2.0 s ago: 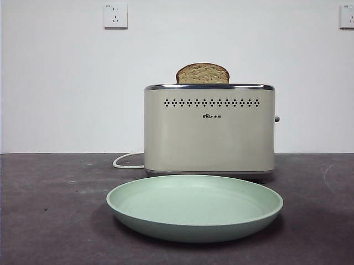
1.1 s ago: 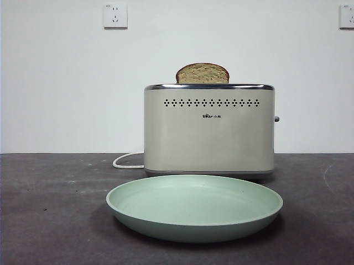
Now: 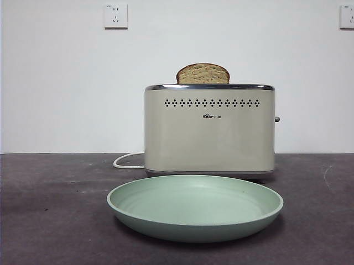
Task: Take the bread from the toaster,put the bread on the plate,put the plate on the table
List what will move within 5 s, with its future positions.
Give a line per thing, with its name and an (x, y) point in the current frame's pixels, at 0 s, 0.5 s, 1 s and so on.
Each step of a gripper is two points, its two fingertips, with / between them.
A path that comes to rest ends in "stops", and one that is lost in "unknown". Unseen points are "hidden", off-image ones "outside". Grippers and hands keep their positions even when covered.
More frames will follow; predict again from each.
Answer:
slice of bread: (203, 99) (203, 99) (203, 99) (203, 99) (203, 99) (203, 99) (203, 99) (203, 99) (203, 97) (205, 88) (192, 42)
left gripper: outside outside outside outside outside (183, 17)/(159, 33) (201, 57)/(177, 63) (202, 70)/(184, 72) (194, 71)/(189, 71) (192, 61)/(187, 62) (179, 13)/(175, 13)

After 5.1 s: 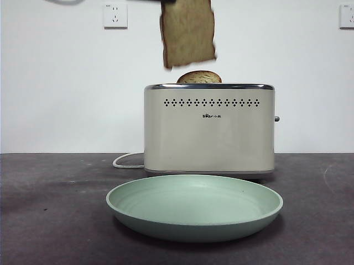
slice of bread: (188, 29) (163, 0) hidden (88, 2) (59, 31) (64, 28) (65, 27) (78, 18) (108, 7) (105, 91) (103, 92)
light green plate: (195, 208) (195, 208) (195, 208) (195, 208) (195, 208) (195, 208) (191, 205) (167, 143) (104, 100) (109, 112) (101, 101)
left gripper: (175, 0)/(171, 0) outside outside outside outside outside outside outside outside (66, 69)/(56, 76) (85, 32)/(48, 68)
right gripper: outside outside outside outside (290, 47)/(338, 91) (241, 149)/(291, 182) (238, 182)/(254, 189) (231, 135)/(235, 137) (192, 90)/(196, 92) (192, 90)/(196, 93) (190, 90)/(193, 92)

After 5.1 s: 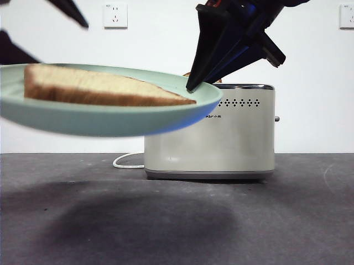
slice of bread: (103, 91) (131, 110) (200, 133) (229, 191) (247, 194) stops
light green plate: (100, 99) (128, 116) (202, 135) (230, 193) (250, 198) (248, 200) stops
right gripper: (189, 89)/(193, 92) (207, 96)/(211, 98) (262, 119)/(266, 121) (286, 173)/(290, 174) (298, 183)/(316, 186) (279, 113)/(315, 133) outside outside outside outside outside

